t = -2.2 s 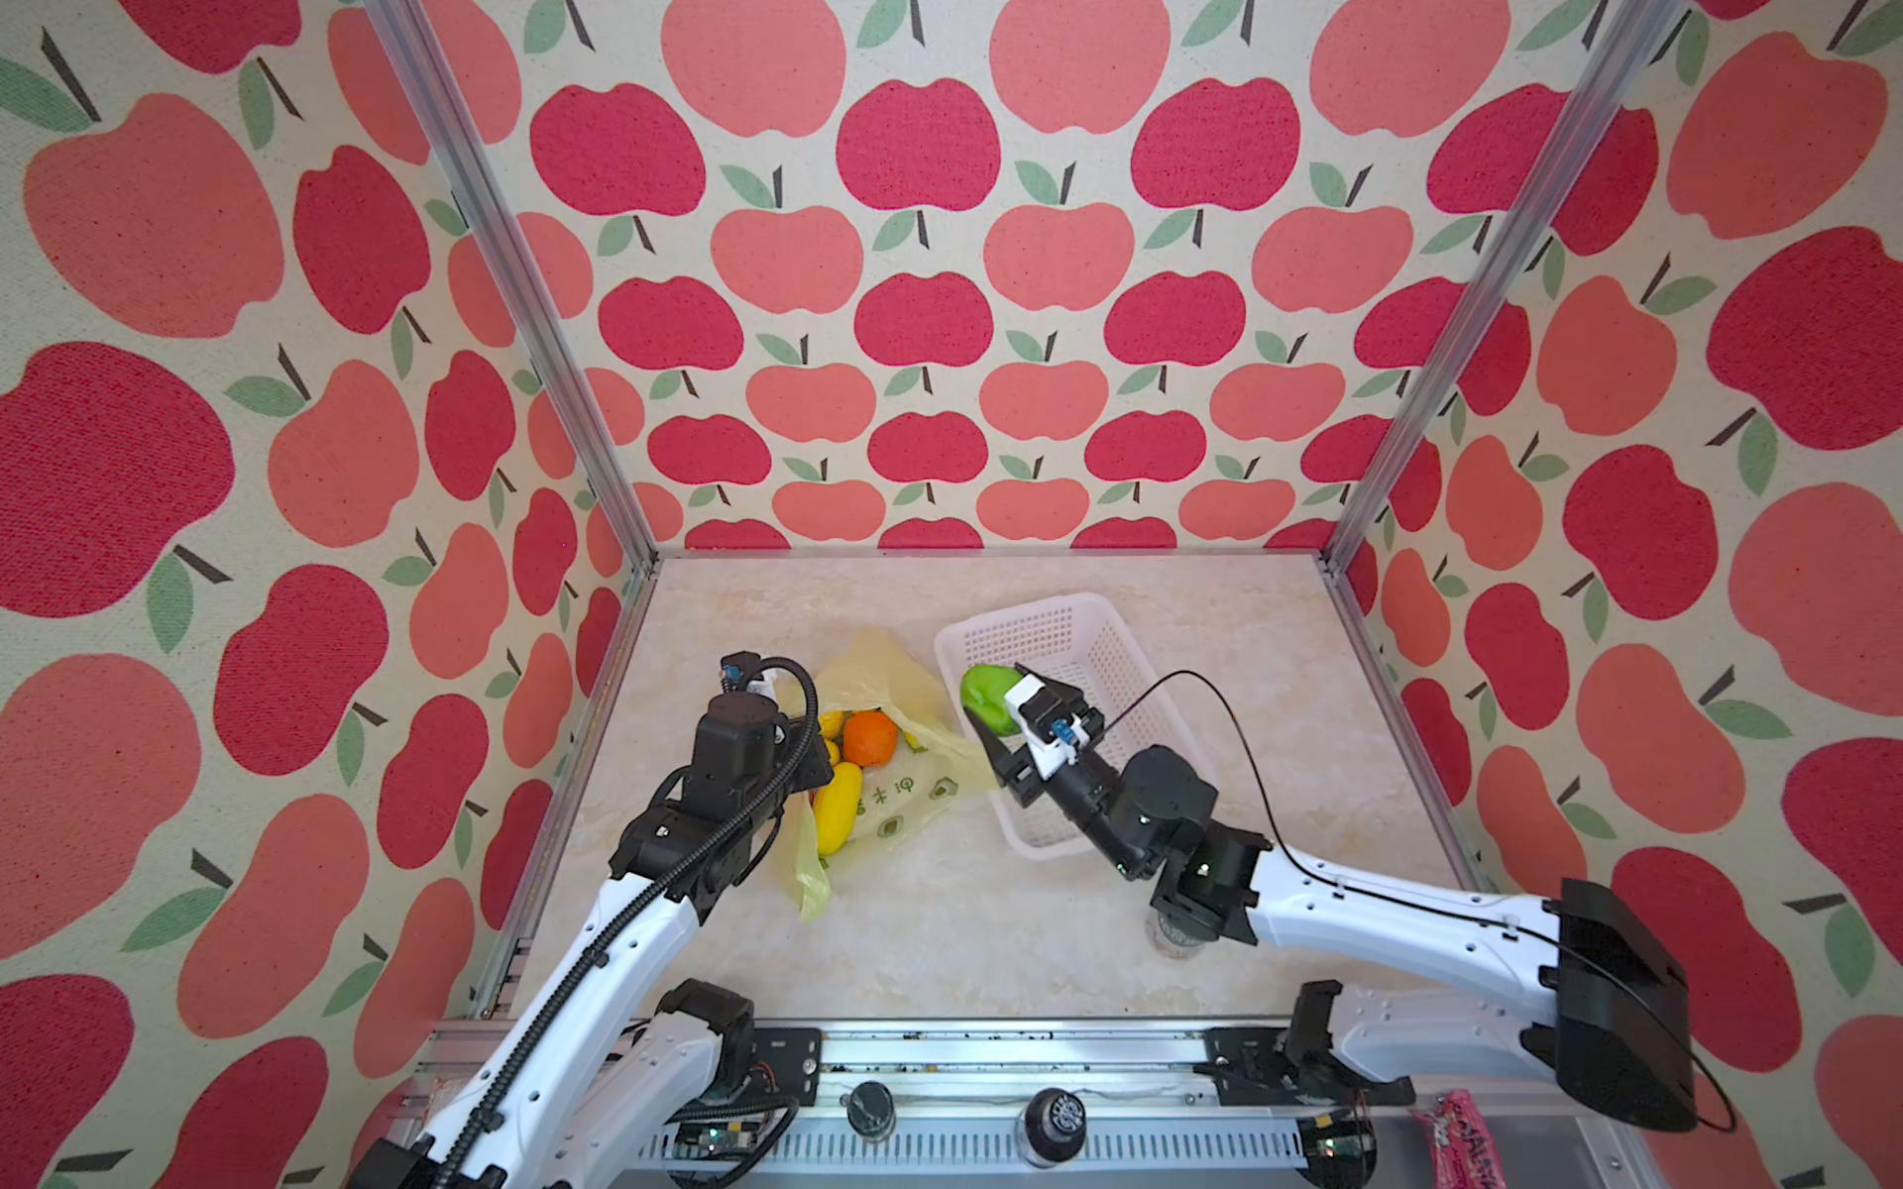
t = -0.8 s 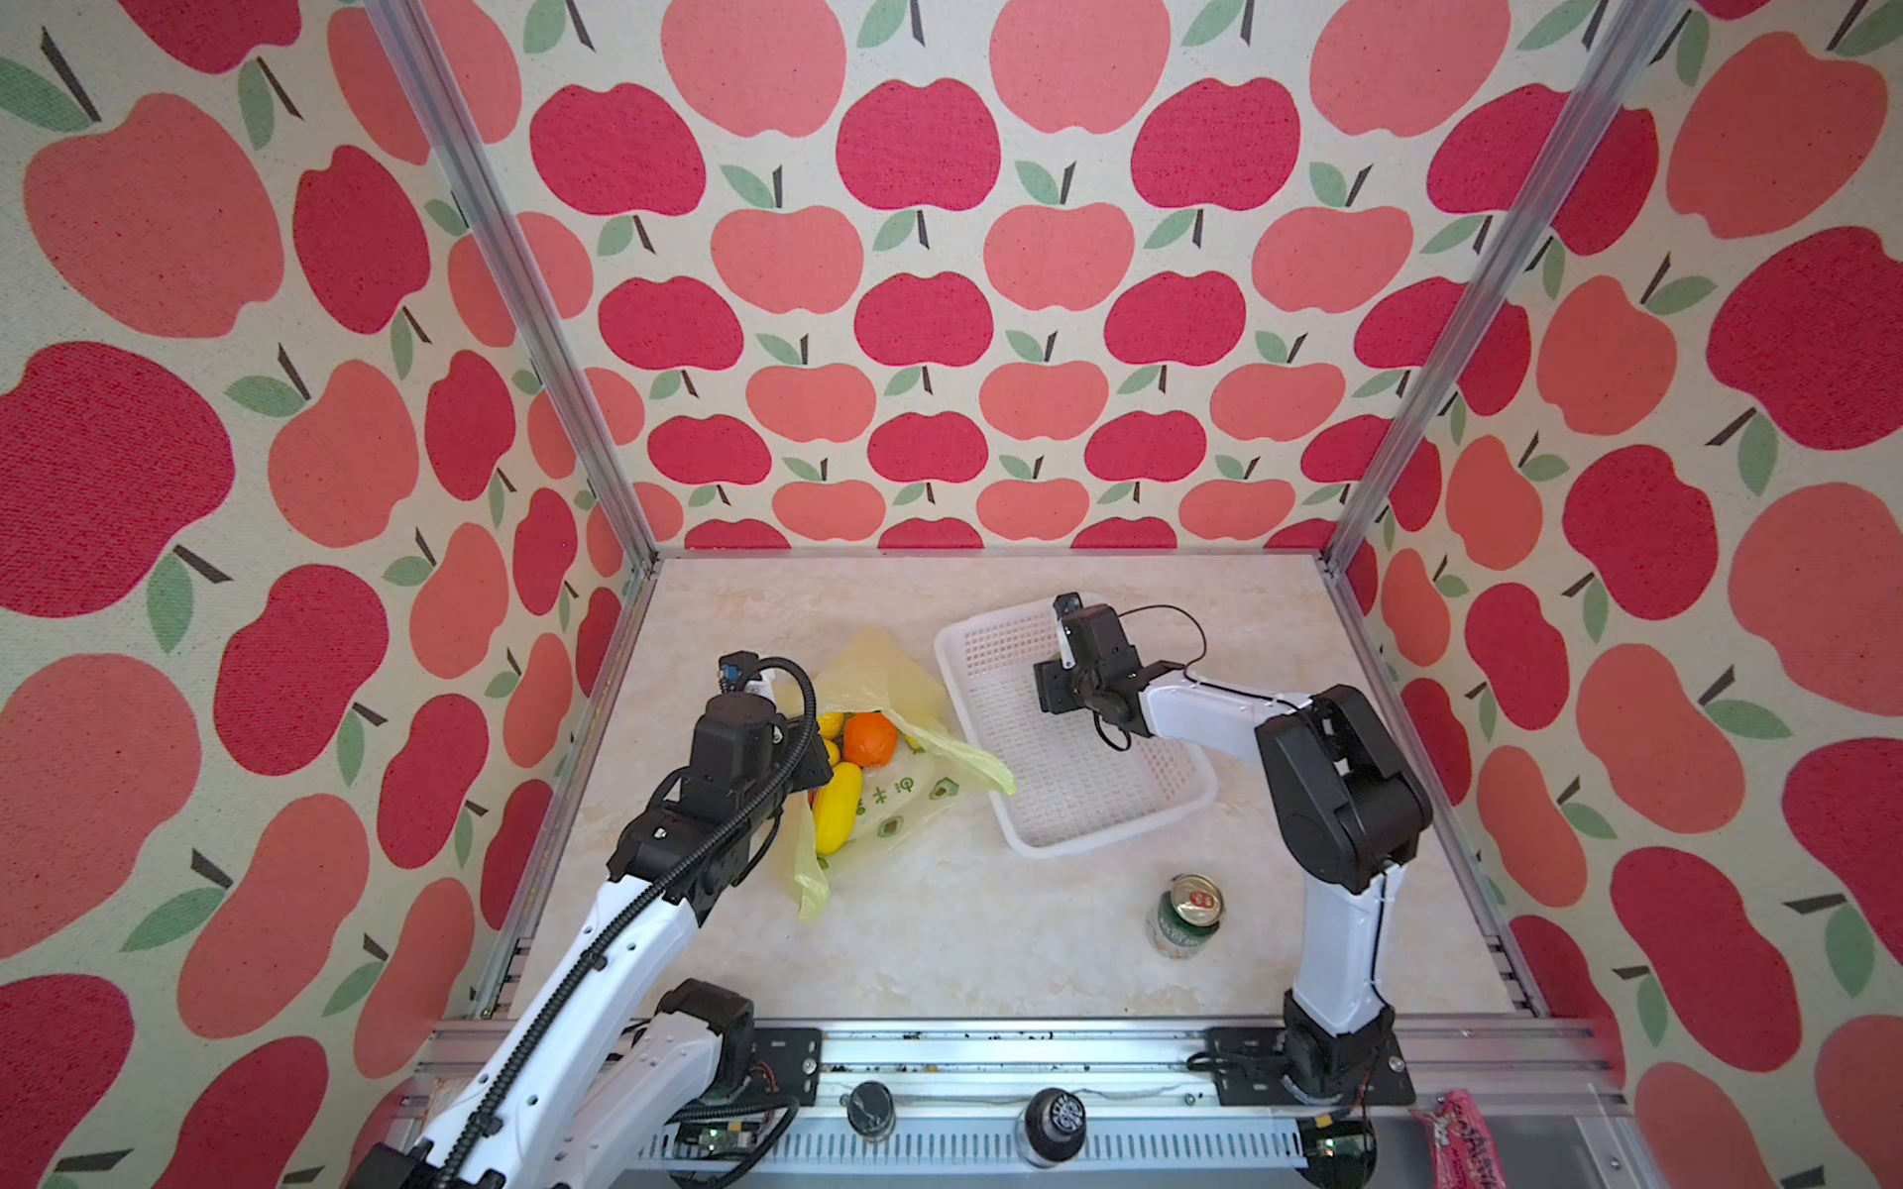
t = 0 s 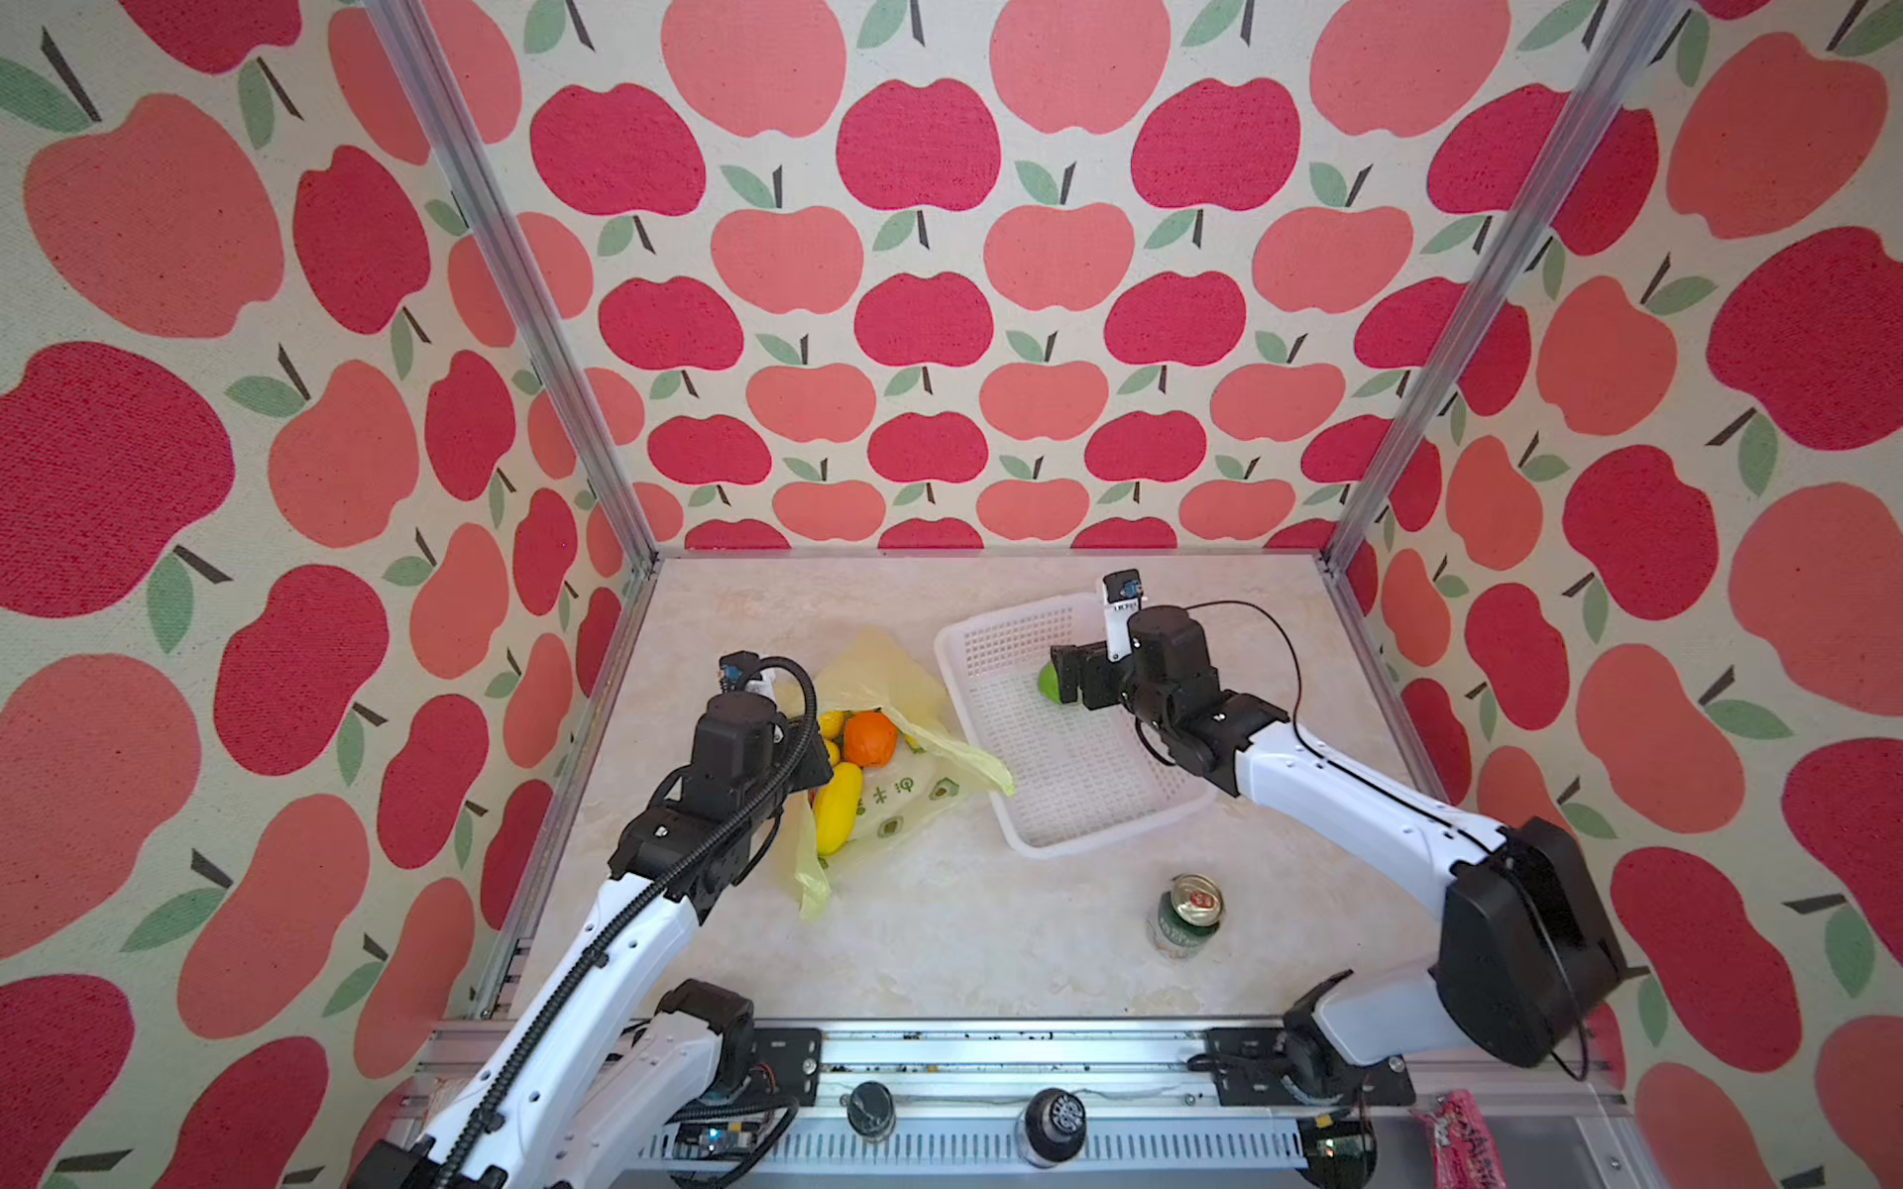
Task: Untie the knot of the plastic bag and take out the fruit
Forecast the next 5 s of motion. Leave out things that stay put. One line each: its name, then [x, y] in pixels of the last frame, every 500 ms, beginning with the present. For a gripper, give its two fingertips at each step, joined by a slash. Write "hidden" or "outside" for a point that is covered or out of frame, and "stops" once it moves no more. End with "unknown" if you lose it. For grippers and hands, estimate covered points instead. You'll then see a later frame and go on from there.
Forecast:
yellow oblong fruit: [836, 809] [836, 809] [835, 809] [832, 807] [828, 799] [824, 795] [828, 790] [833, 788] [884, 768] [959, 730] [1130, 618]
robot's right gripper: [1052, 651]/[1120, 637] [898, 768]/[933, 719] [843, 839]/[873, 796] [813, 817]/[866, 771] [808, 817]/[867, 778] [811, 818]/[859, 786] [820, 818]/[870, 783] [839, 814]/[866, 794] [857, 813]/[879, 788] [947, 737]/[973, 711] [1120, 639]/[1144, 630]

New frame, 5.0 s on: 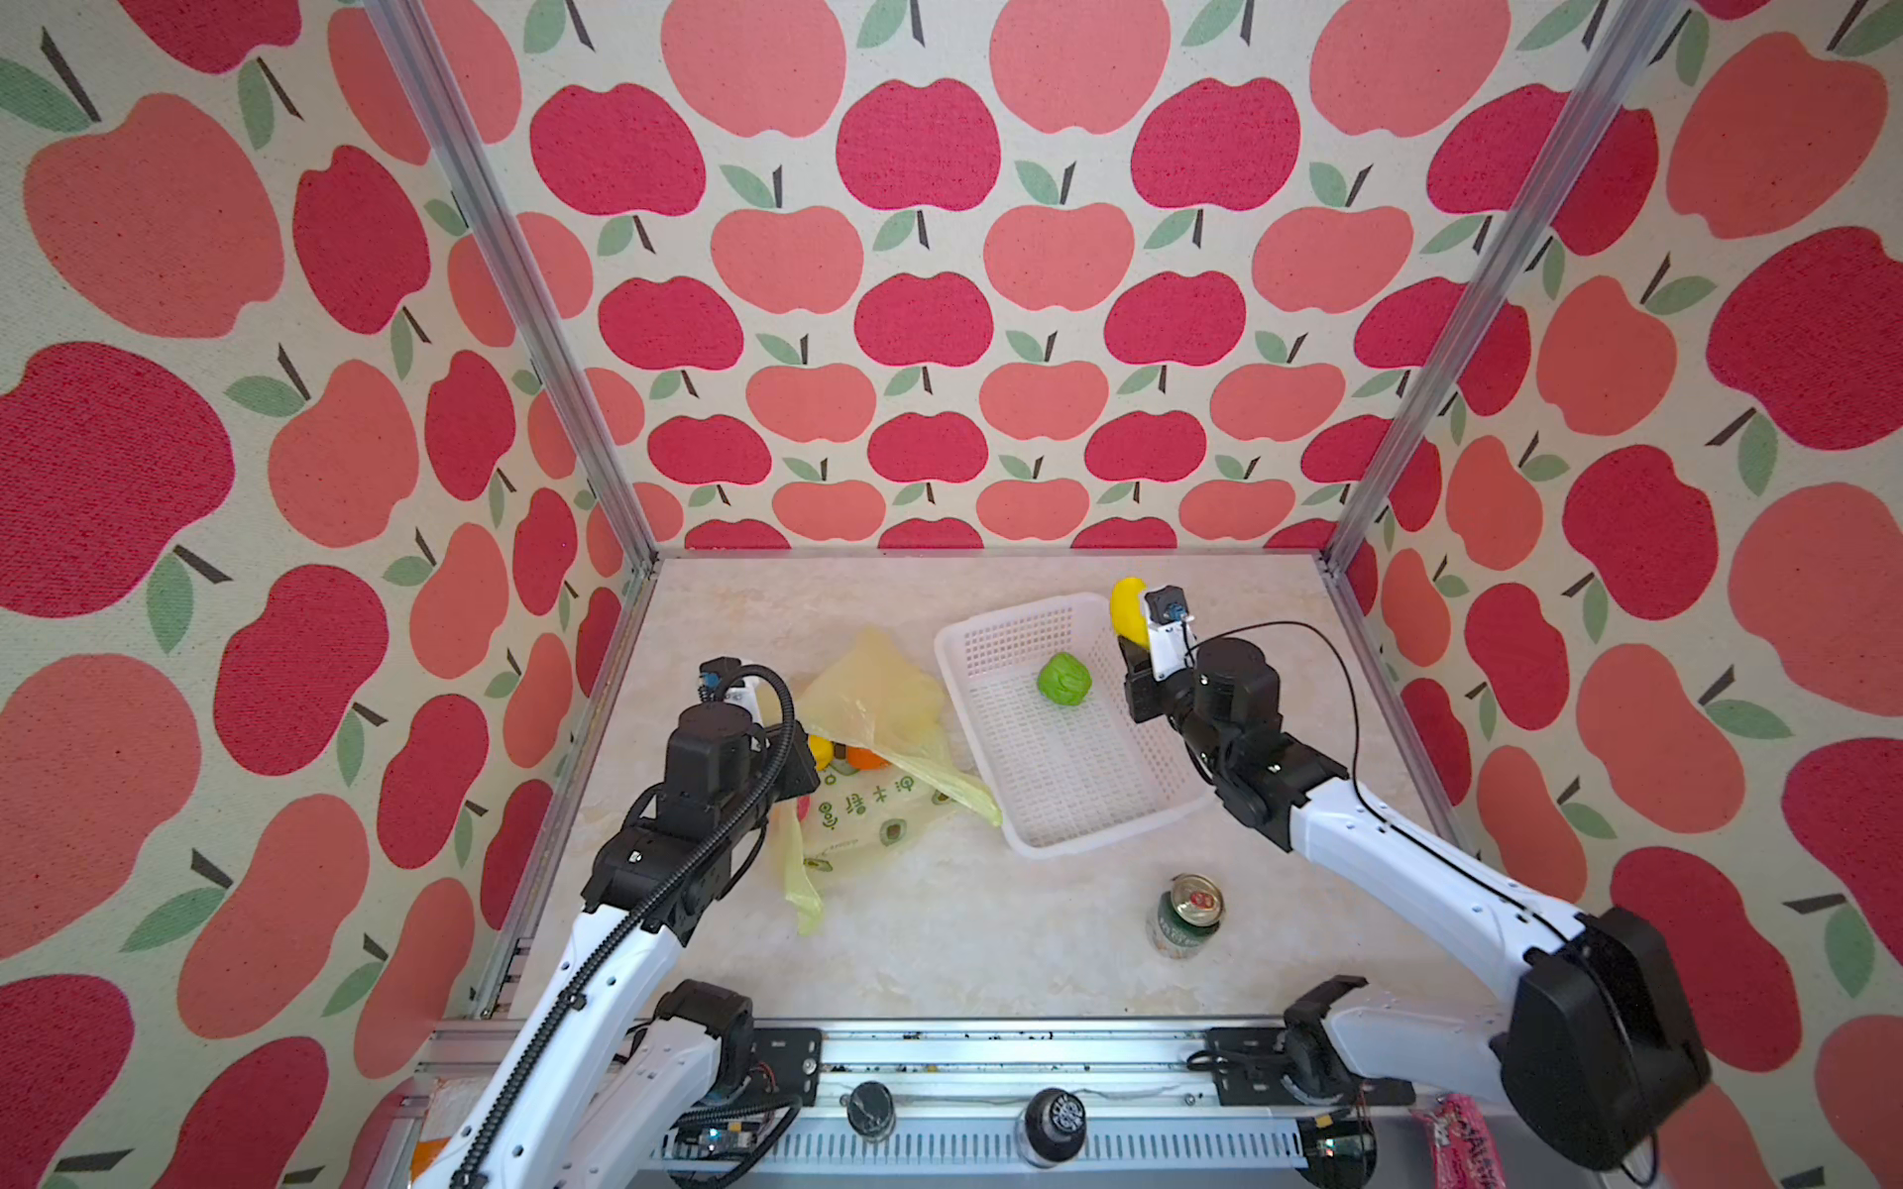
yellow oblong fruit: [1130, 618] [1039, 641] [1017, 666] [1023, 681] [1029, 692] stops
pink-red round fruit: [794, 803] [794, 803] [794, 803] [794, 803] [794, 803] [794, 803] [794, 803] [794, 803] [801, 814] [818, 815] [847, 794]
robot's left gripper: [802, 729]/[805, 729] [798, 729]/[800, 728] [797, 728]/[800, 727] [797, 728]/[799, 727] [796, 728]/[798, 727] [796, 728]/[798, 727] [795, 728]/[798, 727] [800, 729]/[803, 728] [807, 730]/[810, 729] [839, 716]/[841, 715] [805, 719]/[808, 718]
robot's right gripper: [1120, 639]/[1144, 630] [1031, 674]/[1049, 664] [1018, 690]/[1036, 681] [1016, 699]/[1052, 682] [1032, 704]/[1072, 679] [942, 834]/[957, 781] [864, 847]/[871, 802] [853, 811]/[865, 760] [863, 773]/[884, 716] [852, 765]/[883, 705] [879, 734]/[901, 702]

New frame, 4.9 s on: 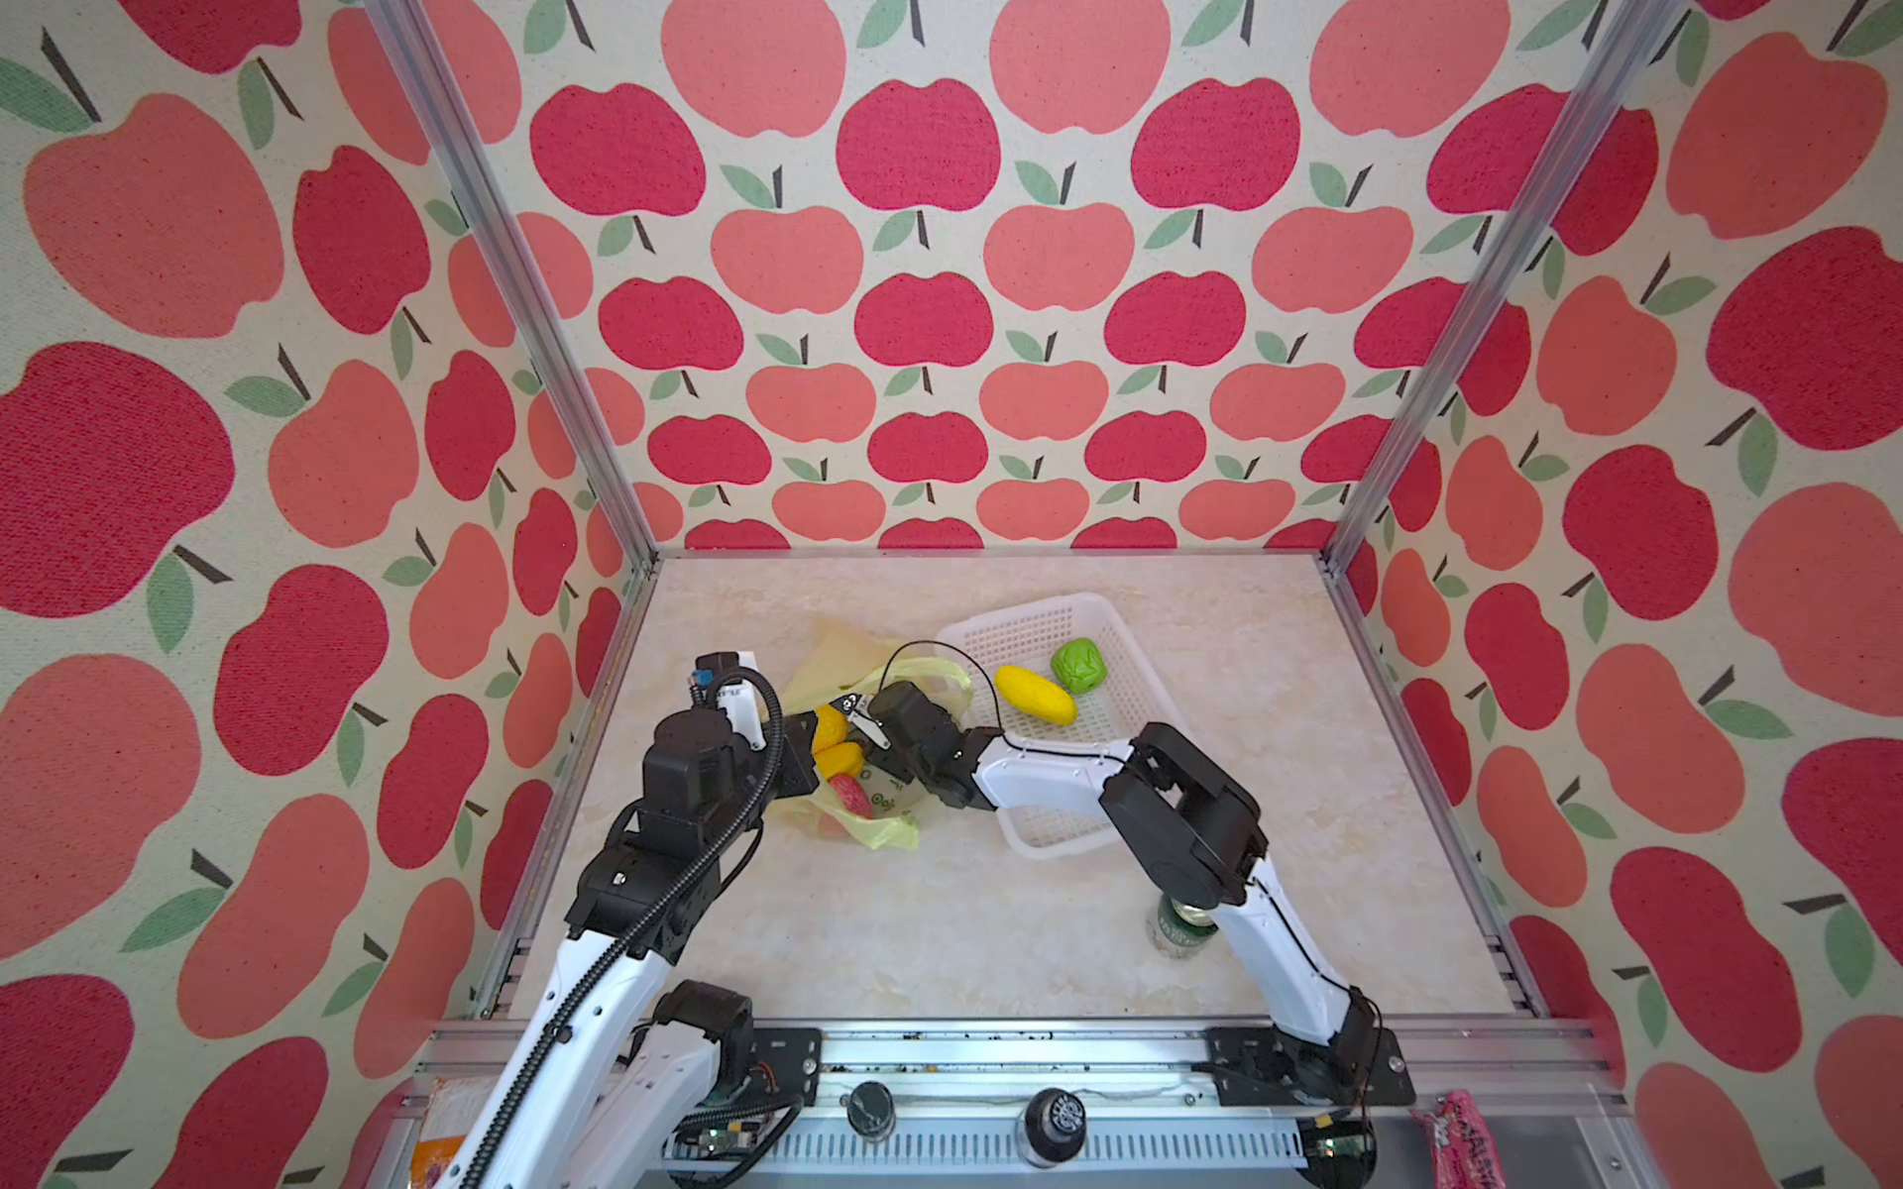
orange: hidden [868, 755] [910, 755] [1029, 721] [1104, 671] [1062, 683] [1021, 695] [997, 705] stops
robot's right gripper: [875, 736]/[899, 699] [876, 773]/[897, 736] [901, 773]/[925, 731] [1024, 739]/[1055, 702] [1082, 666]/[1119, 654] [1014, 664]/[1044, 653] [983, 693]/[1016, 680] [1034, 697]/[1077, 676] [943, 819]/[956, 771] [860, 799]/[871, 765] [837, 831]/[853, 771]

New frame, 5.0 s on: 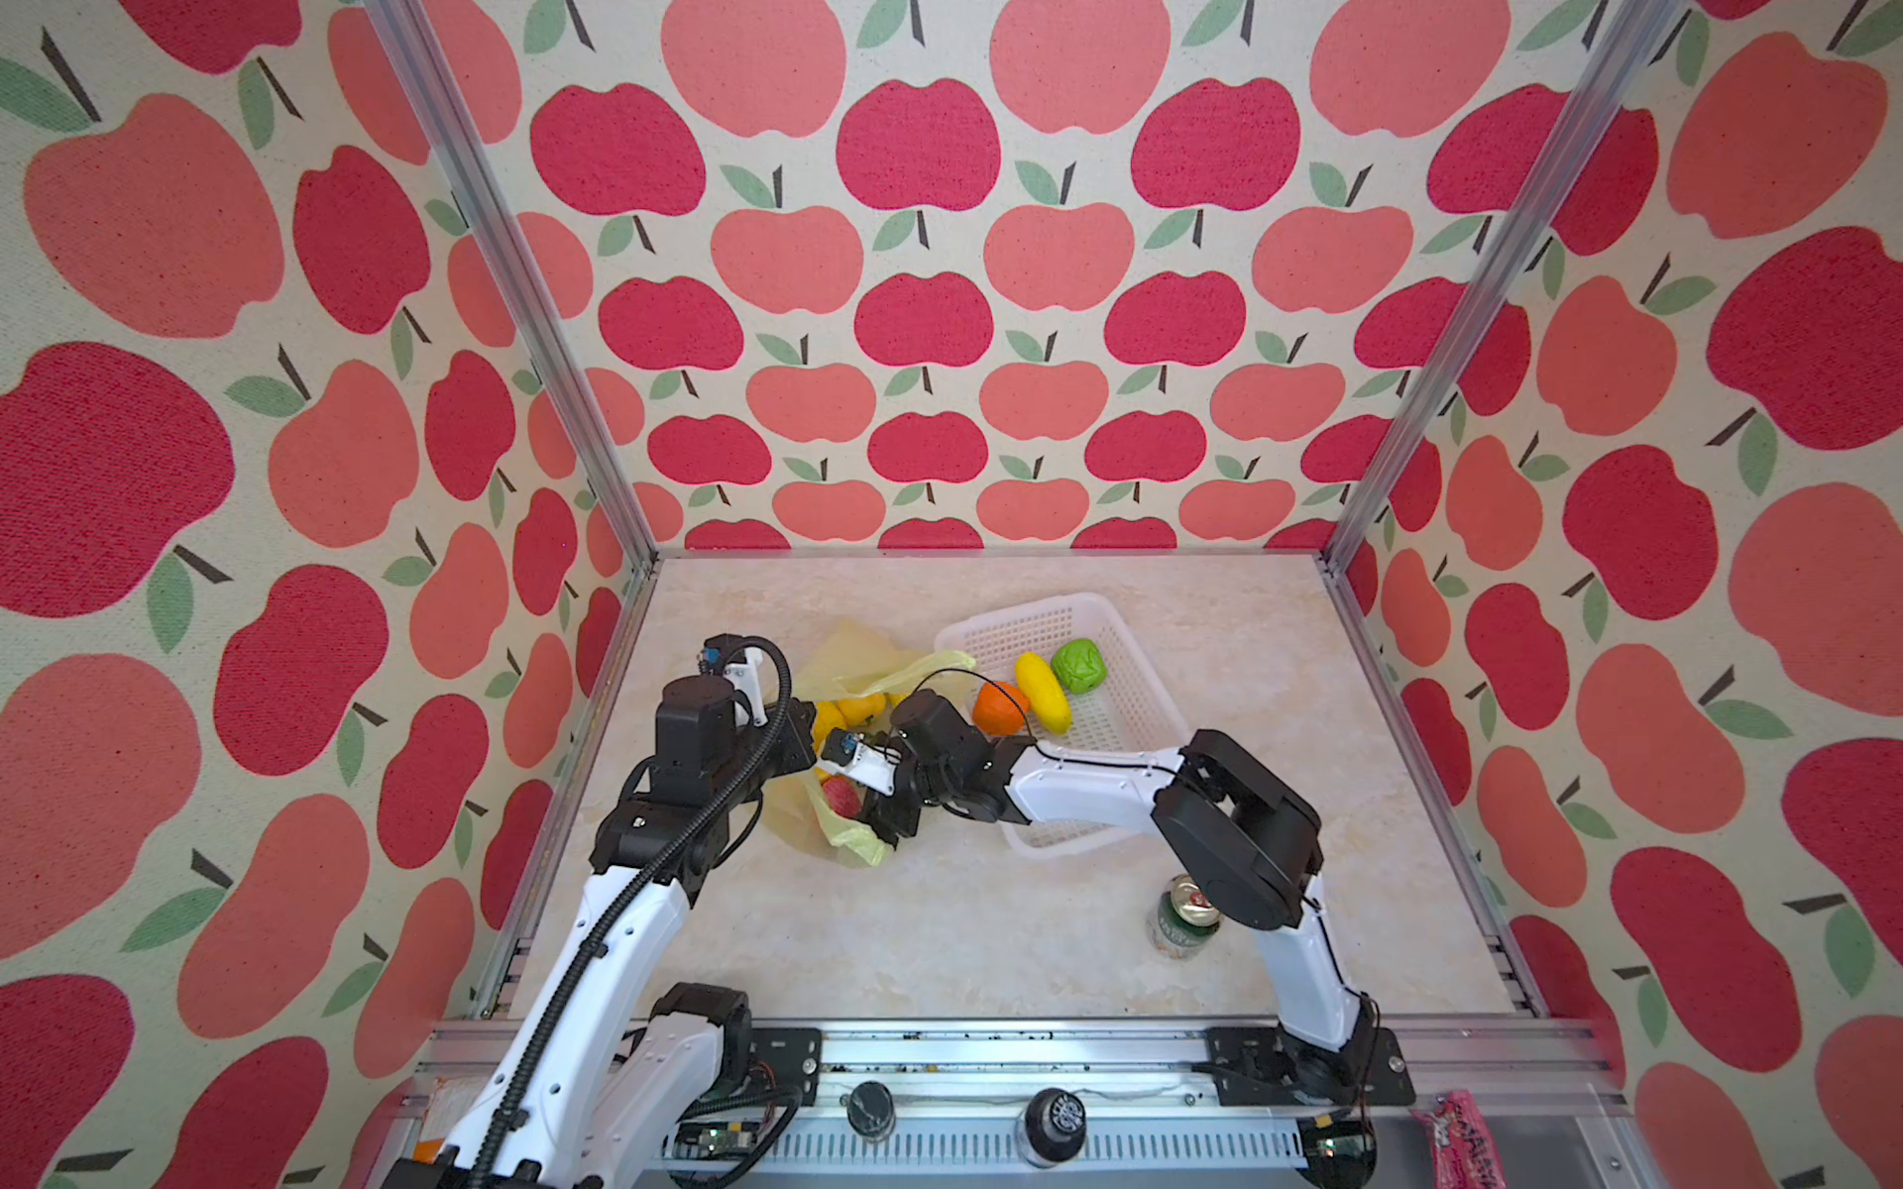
pink-red round fruit: [842, 797] [835, 799] [840, 792] [886, 772] [979, 749] [1118, 660] [1131, 671] [1136, 682] [1128, 692] [1120, 702] [1117, 707]
robot's right gripper: [837, 831]/[853, 771] [821, 849]/[836, 784] [824, 837]/[835, 796] [869, 789]/[886, 749] [961, 776]/[988, 731] [1088, 673]/[1129, 670] [1102, 686]/[1137, 696] [1109, 682]/[1147, 694] [1098, 701]/[1145, 713] [1098, 681]/[1164, 691] [1004, 736]/[1054, 693]

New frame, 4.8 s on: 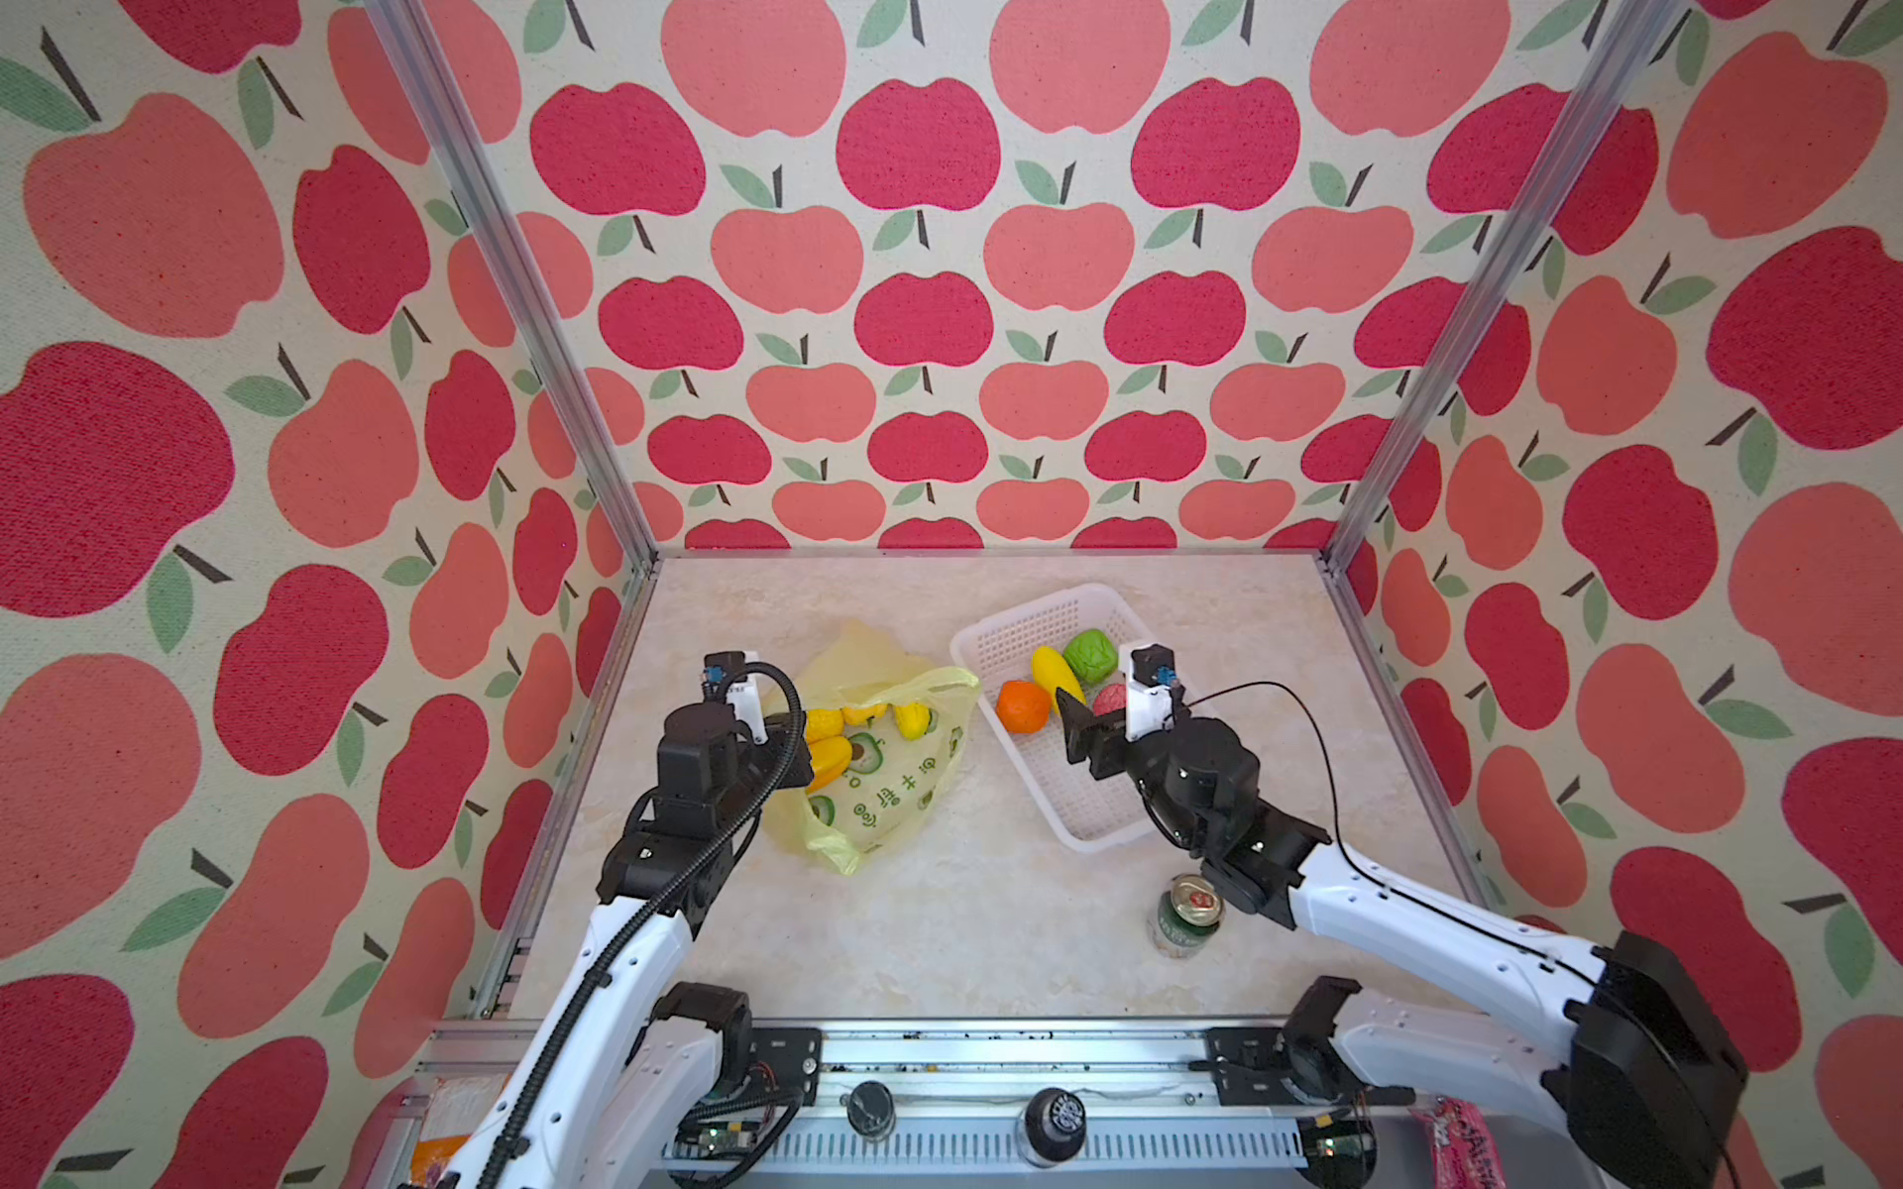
yellow-orange mango: [827, 761] [827, 761] [827, 761] [825, 761] [819, 759] hidden hidden hidden [833, 737] [865, 737] [978, 716]
robot's right gripper: [1059, 691]/[1123, 672] [892, 811]/[916, 759] [860, 761]/[882, 730] [806, 802]/[842, 745] [786, 788]/[825, 739] [780, 823]/[812, 767] [749, 804]/[777, 740] [750, 806]/[770, 762] [833, 766]/[849, 743] [874, 765]/[889, 743] [985, 751]/[1007, 728]

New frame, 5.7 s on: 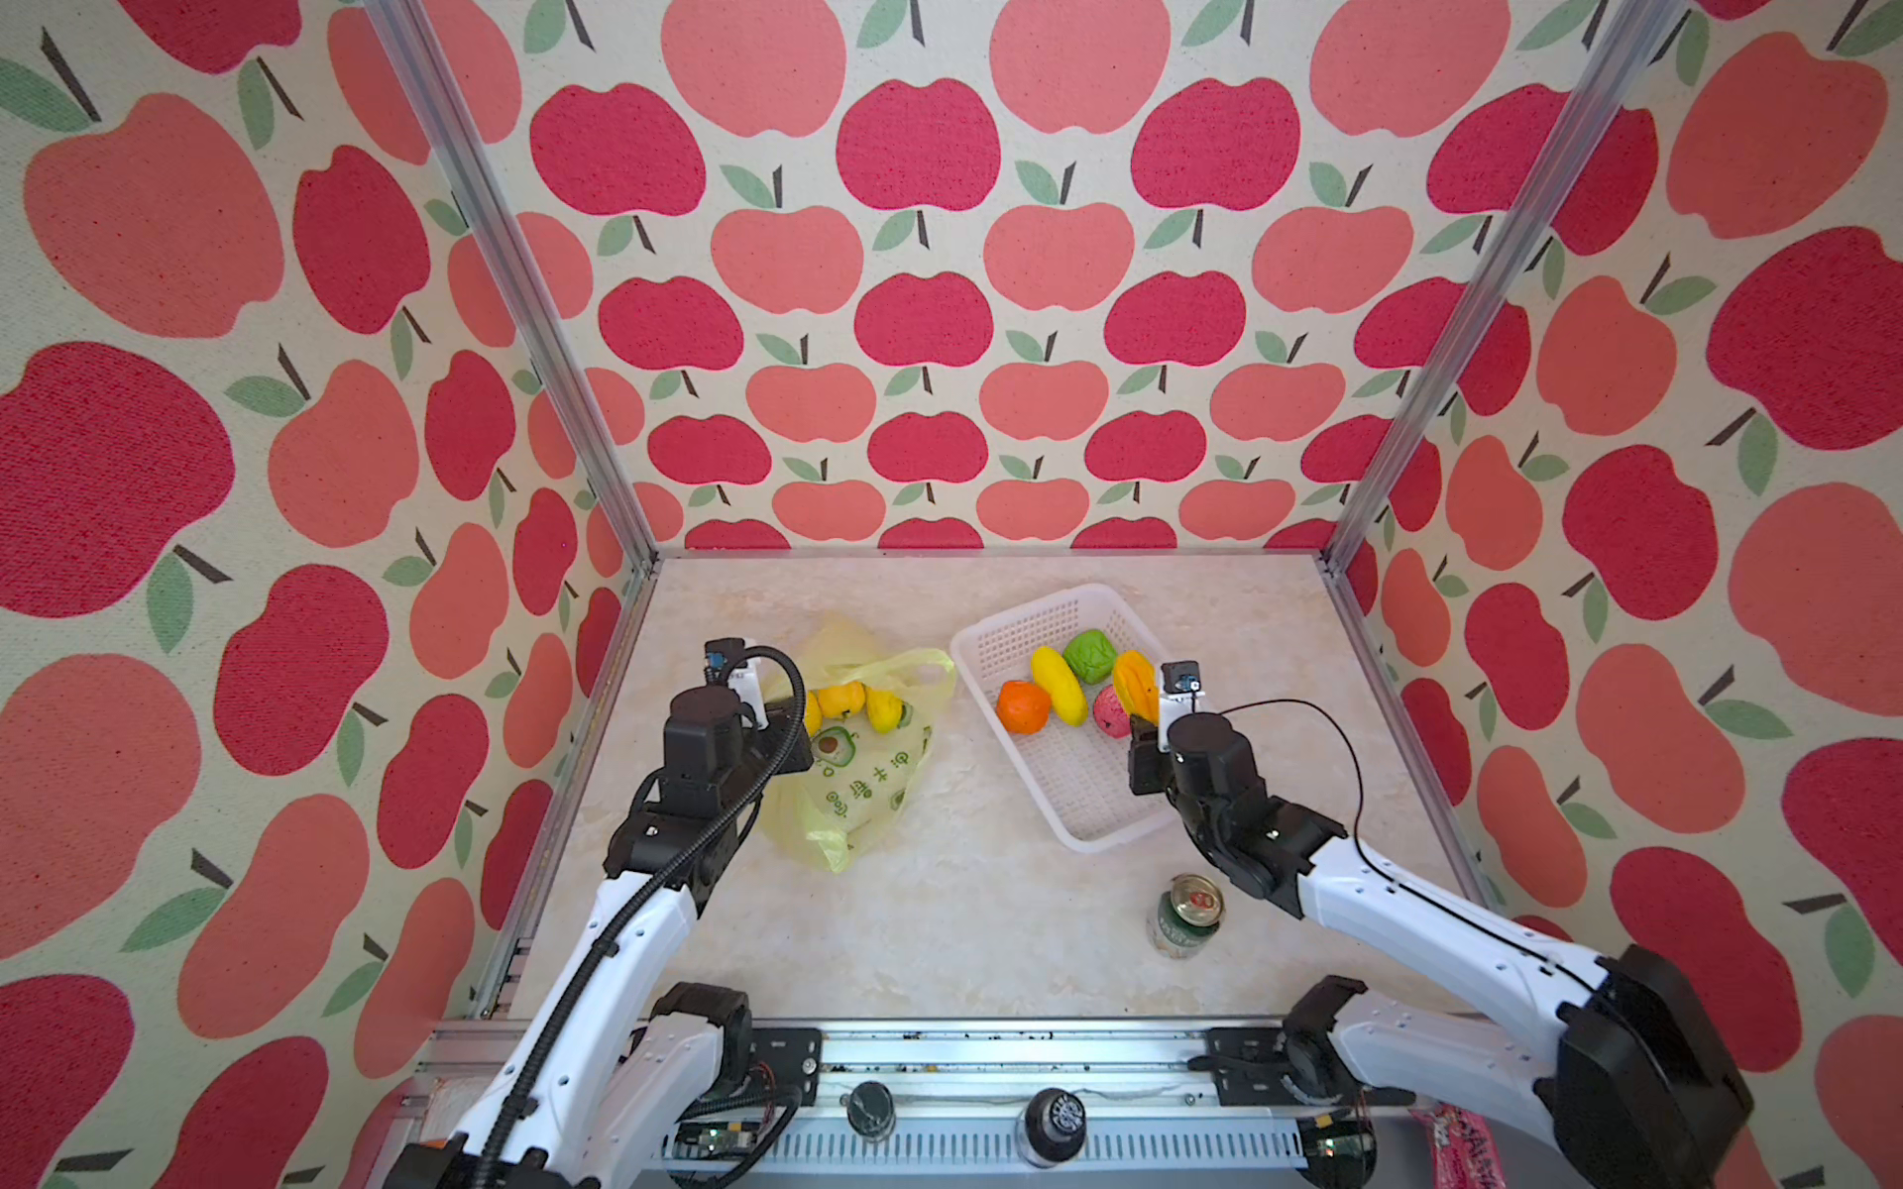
yellow plastic bag: [850, 737] [838, 727] [825, 718] [819, 714] [821, 716] [836, 707] [849, 700] [862, 693] stops
yellow-orange mango: [1136, 687] [1086, 711] [1078, 738] [1079, 755] hidden [1088, 764] stops
yellow pear: [883, 707] [878, 732] [865, 739] [857, 740] [859, 740] [892, 719] [895, 719] [898, 719] [898, 719] hidden hidden
yellow lemon: [818, 707] [803, 737] [800, 743] [799, 743] [797, 743] [791, 740] [807, 737] stops
robot's left gripper: [796, 702]/[798, 702] [761, 623]/[764, 623] [789, 589]/[792, 588] [804, 604]/[807, 603] [810, 607]/[812, 606] [811, 610]/[814, 609] [831, 615]/[833, 615] stops
robot's right gripper: [1133, 719]/[1160, 716] [1076, 741]/[1100, 738] [1065, 749]/[1107, 748] [1072, 721]/[1133, 711] [875, 750]/[930, 687] [921, 678]/[923, 677] [1016, 632]/[1018, 631] [949, 704]/[1011, 663] [866, 730]/[895, 699] [866, 722]/[894, 697] [837, 721]/[887, 683]

